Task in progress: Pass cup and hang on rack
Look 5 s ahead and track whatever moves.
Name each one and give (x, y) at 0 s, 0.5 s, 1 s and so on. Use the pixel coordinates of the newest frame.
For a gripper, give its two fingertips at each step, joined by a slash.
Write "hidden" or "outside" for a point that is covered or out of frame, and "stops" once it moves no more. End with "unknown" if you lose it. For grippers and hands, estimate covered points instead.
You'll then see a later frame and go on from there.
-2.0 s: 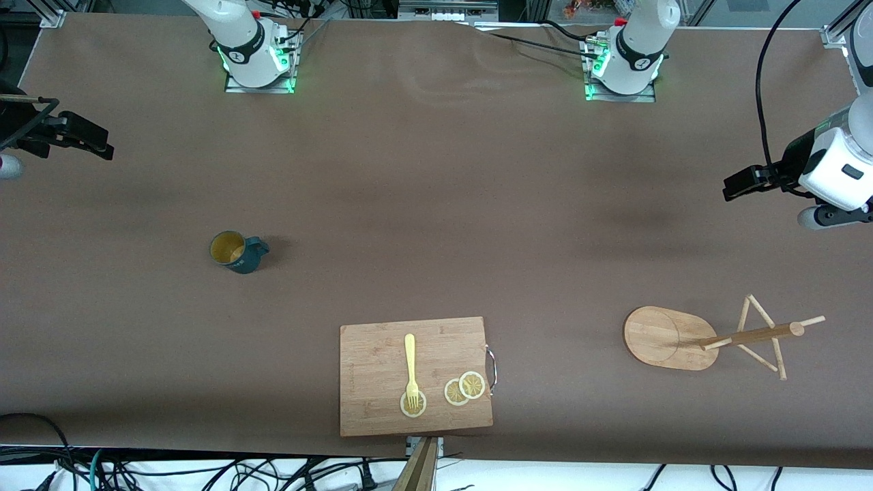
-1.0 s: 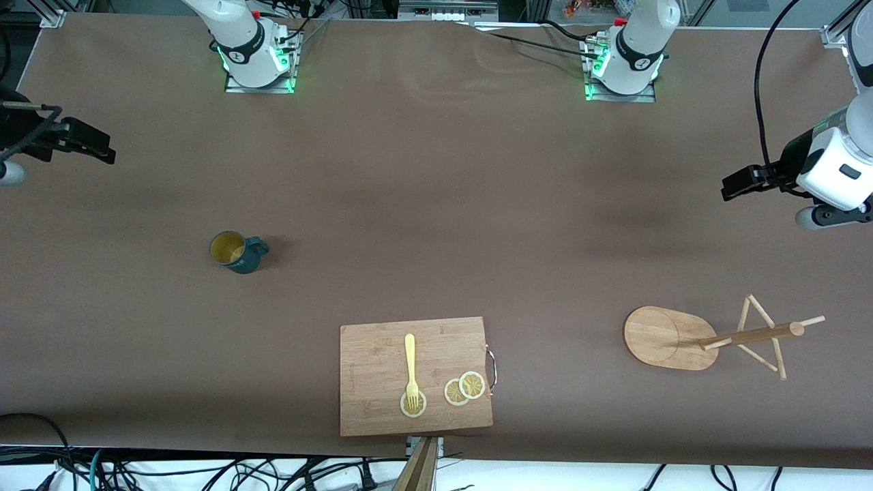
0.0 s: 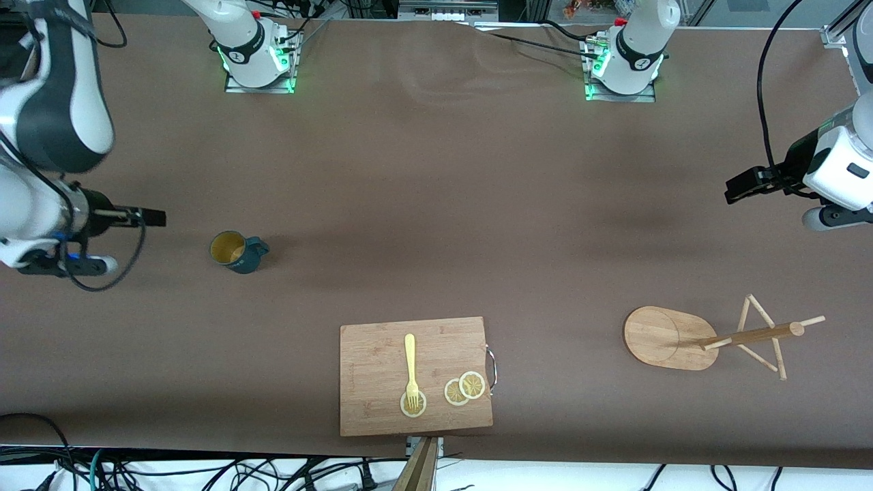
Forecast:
teal mug with yellow inside: (237, 252) (237, 252) (237, 252) (239, 256) (241, 260) (278, 269) (381, 253) (451, 229) (472, 216) (479, 210) (479, 210)
robot's left gripper: (729, 198)/(781, 189) (720, 238)/(771, 230) (719, 238)/(769, 231) (719, 238)/(769, 231) (718, 239)/(768, 231) (717, 239)/(767, 231) (717, 238)/(767, 231) (702, 227)/(753, 221) (695, 223)/(745, 218) (696, 213)/(746, 207) (693, 205)/(745, 200)
robot's right gripper: (113, 218)/(161, 220) (156, 240)/(197, 241) (179, 251)/(218, 252) (191, 258)/(222, 258) (210, 258)/(213, 258) (241, 268)/(243, 268) (364, 248)/(366, 248) (434, 225)/(436, 225) (456, 207)/(458, 207) (457, 208)/(473, 208) (402, 219)/(444, 215)

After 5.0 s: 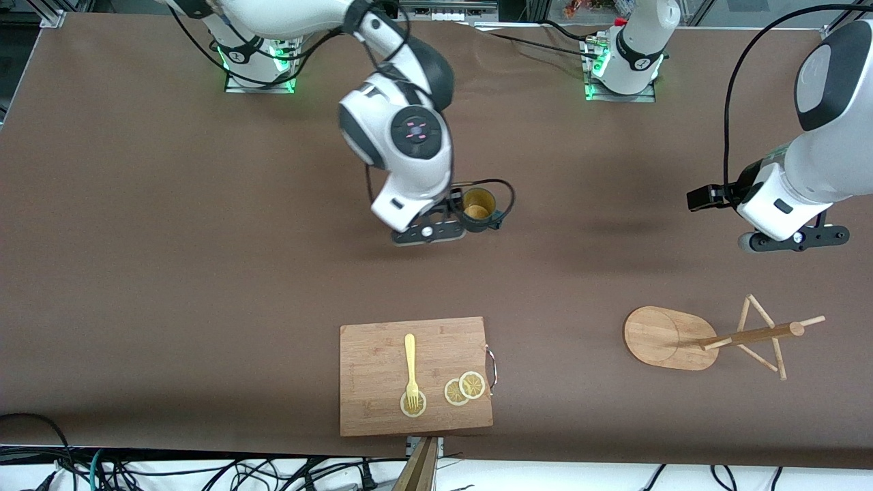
teal mug with yellow inside: (479, 210) (479, 210) (479, 210) (479, 210) (479, 210) (478, 210) (474, 212) (469, 214) (488, 227) (592, 239) (659, 231)
robot's left gripper: (693, 205)/(745, 200) (672, 197)/(721, 199) (621, 175)/(655, 196) (593, 187)/(609, 219) (554, 203)/(558, 240) (494, 203)/(497, 238) (486, 205)/(488, 238) (482, 217)/(483, 227) (501, 230)/(502, 238) (622, 248)/(626, 256) (675, 225)/(679, 232)
robot's right gripper: (404, 219)/(446, 215) (280, 243)/(329, 238) (144, 222)/(199, 219) (61, 178)/(123, 182) (22, 149)/(84, 153) (30, 155)/(91, 156) stops

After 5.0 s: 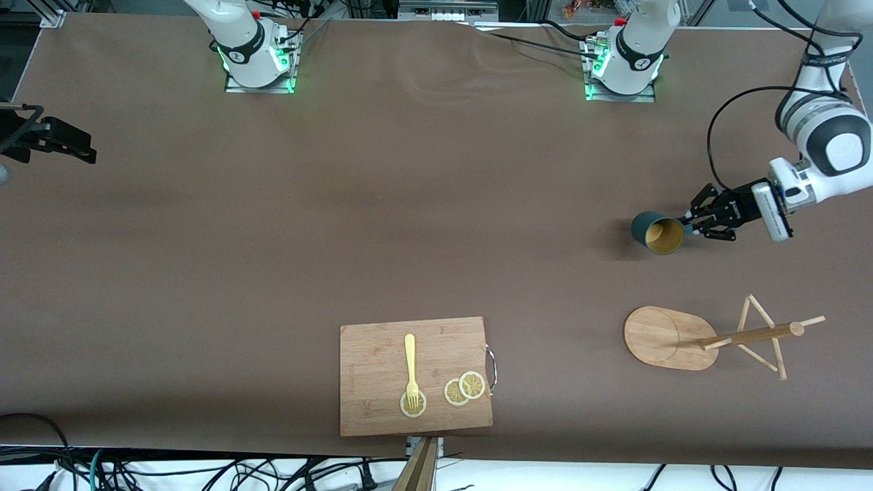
teal mug with yellow inside: (659, 232) (686, 206) (711, 219) (723, 235) (735, 252) (747, 268) (752, 282) (755, 292) (754, 297) (745, 303) (742, 306)
robot's left gripper: (675, 225)/(678, 233) (703, 199)/(704, 206) (728, 208)/(727, 213) (742, 237)/(738, 238) (752, 246)/(747, 245) (763, 252)/(758, 250) (772, 268)/(766, 265) (774, 278)/(768, 275) (773, 280)/(767, 277) (784, 283)/(765, 273) (791, 273)/(773, 261)

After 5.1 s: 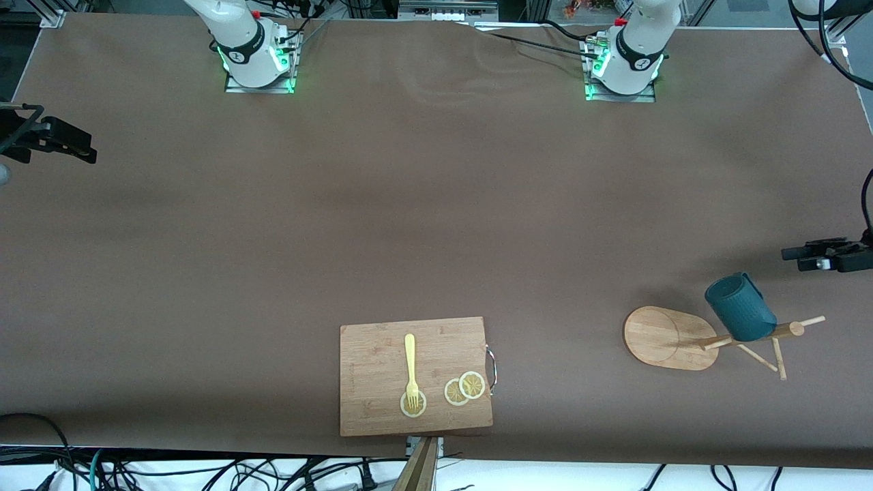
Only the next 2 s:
robot's left gripper: (798, 264)/(783, 254) (826, 216)/(824, 217) (790, 188)/(814, 198) (722, 185)/(765, 195) (747, 185)/(798, 190)

